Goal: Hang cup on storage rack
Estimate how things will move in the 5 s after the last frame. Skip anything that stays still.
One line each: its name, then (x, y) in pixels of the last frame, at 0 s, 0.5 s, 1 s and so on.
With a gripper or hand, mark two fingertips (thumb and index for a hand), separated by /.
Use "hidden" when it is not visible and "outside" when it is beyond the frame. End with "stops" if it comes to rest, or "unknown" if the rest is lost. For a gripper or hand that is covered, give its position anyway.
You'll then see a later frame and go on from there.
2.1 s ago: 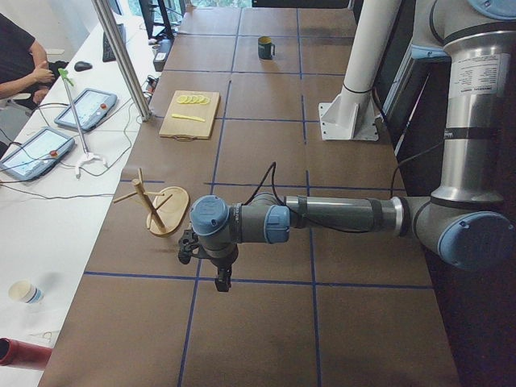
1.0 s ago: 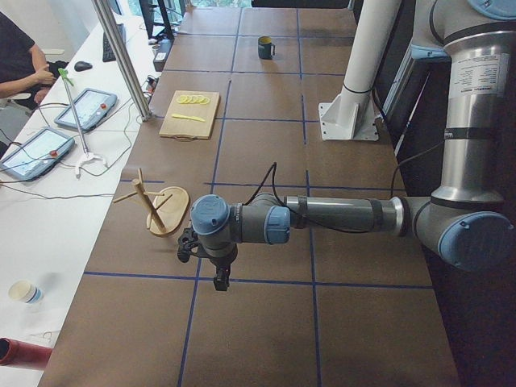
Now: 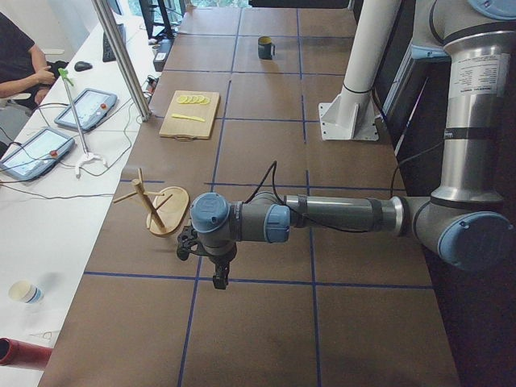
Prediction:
dark teal cup: (266, 48) (266, 48) (266, 48) (266, 48) (266, 46) (267, 43) (264, 45) (257, 60) (249, 75) (244, 90) (246, 105)
hand on the left: (50, 67)/(55, 76) (51, 68)/(56, 76) (51, 69)/(56, 77) (51, 69)/(56, 77) outside outside outside outside outside (52, 58)/(57, 64) (51, 65)/(58, 71)
robot's right gripper: (250, 2)/outside (258, 19)/(260, 13) (262, 32)/(264, 25) (263, 38)/(264, 31) (263, 42)/(264, 35) (266, 39)/(266, 39) (265, 28)/(265, 28) (252, 28)/(252, 28) (246, 59)/(247, 58) (248, 87)/(248, 86) (252, 103)/(252, 103)

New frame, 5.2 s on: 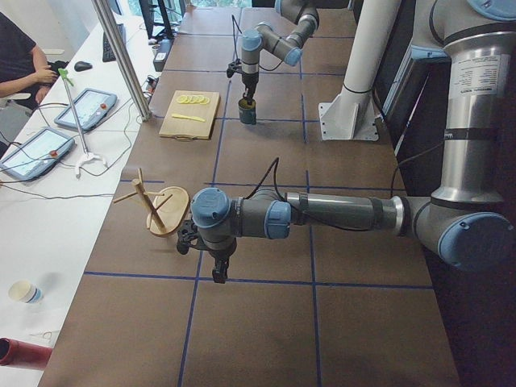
robot's left gripper: (224, 277)/(230, 248) (224, 276)/(230, 248) (224, 276)/(230, 248) (224, 261)/(230, 233) (222, 221)/(232, 194) (219, 177)/(233, 156) (226, 135)/(242, 120) (238, 124)/(254, 113) (248, 122)/(263, 112) (247, 125)/(262, 115) (245, 126)/(260, 117)
robot's right gripper: (253, 104)/(253, 104) (253, 104)/(254, 104) (252, 107)/(256, 100) (246, 89)/(254, 80) (240, 57)/(248, 51) (237, 37)/(243, 30) (236, 20)/(237, 12) (237, 8)/(236, 1) (245, 3)/outside outside outside

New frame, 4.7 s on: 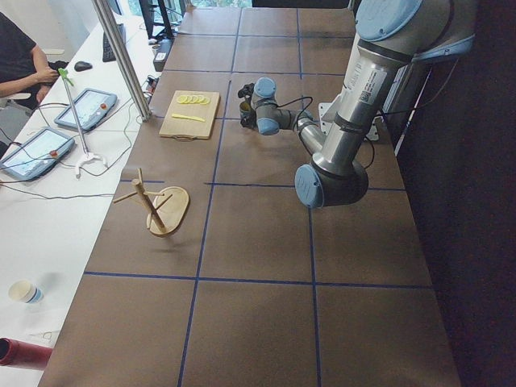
dark teal cup: (248, 114) (247, 114) (246, 113) (241, 108) (228, 99) (205, 96) (184, 93) (170, 104) (159, 118) (139, 134) (138, 143)
robot's left gripper: (247, 126)/(261, 116) (245, 126)/(259, 117) (248, 127)/(258, 120) (252, 119)/(255, 117) (238, 109)/(241, 105) (221, 106)/(222, 101) (201, 97)/(201, 92) (184, 98)/(182, 93) (171, 109)/(169, 106) (149, 124)/(146, 121) (144, 136)/(140, 133)

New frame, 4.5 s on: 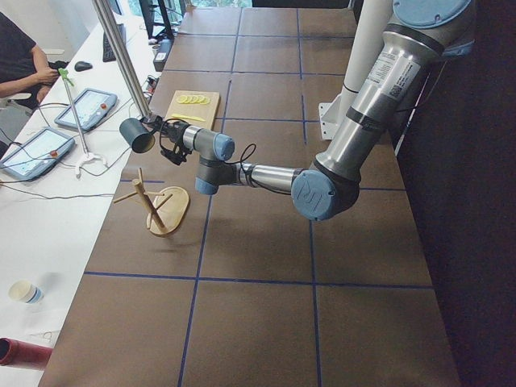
dark teal cup: (138, 135) (138, 143) (137, 152) (141, 162) (146, 173) (147, 180) stops
robot's left gripper: (149, 124)/(146, 121) (144, 136)/(140, 134) (146, 139)/(142, 137) (153, 154)/(149, 152) (159, 165)/(155, 164) (159, 170)/(155, 169) (163, 174)/(151, 170) (158, 174)/(137, 168) (173, 165)/(152, 160) (178, 165)/(156, 157) (170, 168)/(152, 148)

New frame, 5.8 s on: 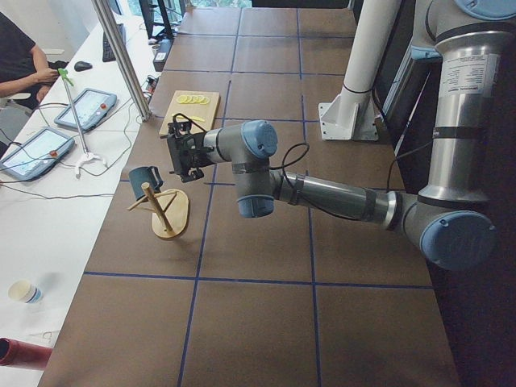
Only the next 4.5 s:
hand on the left: (54, 69)/(59, 75) (54, 69)/(59, 75) (53, 69)/(58, 75) (50, 67)/(55, 73) (46, 65)/(52, 72) (44, 65)/(50, 71) outside outside outside (53, 77)/(57, 81)
hand on the right: (36, 96)/(38, 104) (36, 96)/(38, 104) (40, 89)/(42, 96) (52, 68)/(55, 71) (65, 47)/(69, 45) (71, 35)/(76, 32) outside outside outside outside
robot's left gripper: (171, 172)/(163, 141) (186, 209)/(186, 177) (199, 257)/(206, 227) (216, 284)/(224, 255) (228, 281)/(236, 253) (227, 283)/(235, 255) (227, 286)/(233, 257) stops

